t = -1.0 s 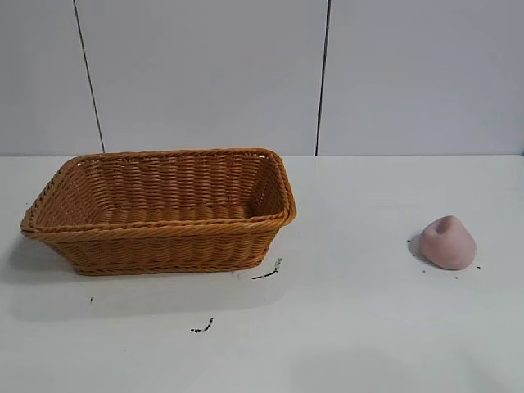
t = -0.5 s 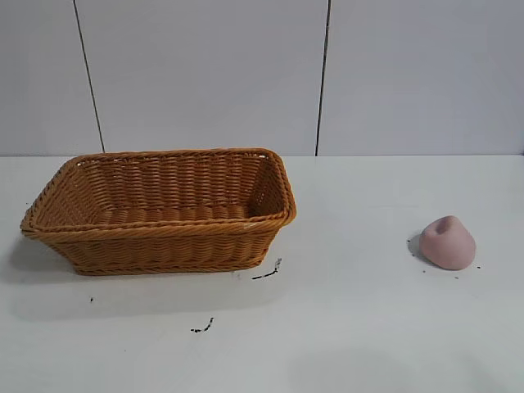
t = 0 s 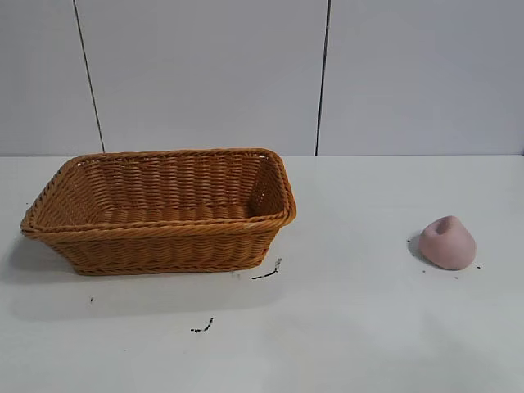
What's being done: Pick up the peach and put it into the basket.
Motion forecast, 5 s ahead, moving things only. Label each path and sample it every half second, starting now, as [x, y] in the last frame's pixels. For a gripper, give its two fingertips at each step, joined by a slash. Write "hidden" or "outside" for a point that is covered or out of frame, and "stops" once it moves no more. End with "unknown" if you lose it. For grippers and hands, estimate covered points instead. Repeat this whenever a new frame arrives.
pink peach: [447, 242] [447, 242] [447, 242] [447, 242] [451, 240] [456, 207] [425, 84] [299, 62] [201, 129] [174, 181] [171, 205]
black robot gripper: outside outside [451, 118]/[522, 124] [416, 210]/[494, 218] [423, 241]/[483, 245] [449, 213]/[454, 210] [416, 91]/[421, 88] [291, 70]/[296, 67] [196, 137]/[200, 133] [164, 155]/[191, 149] [153, 129]/[214, 121]

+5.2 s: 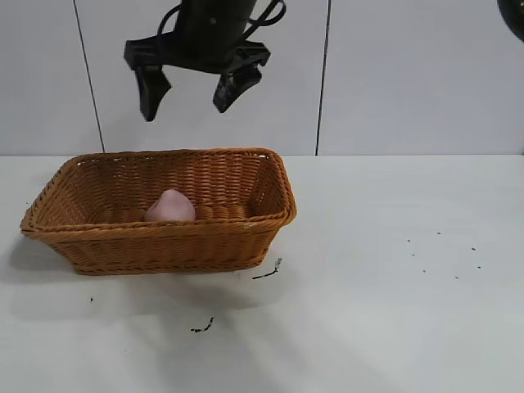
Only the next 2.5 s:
black robot gripper: [149, 121]/[221, 112] [303, 108]/[366, 104] [388, 93]/[454, 94] [449, 59]/[522, 61] outside outside

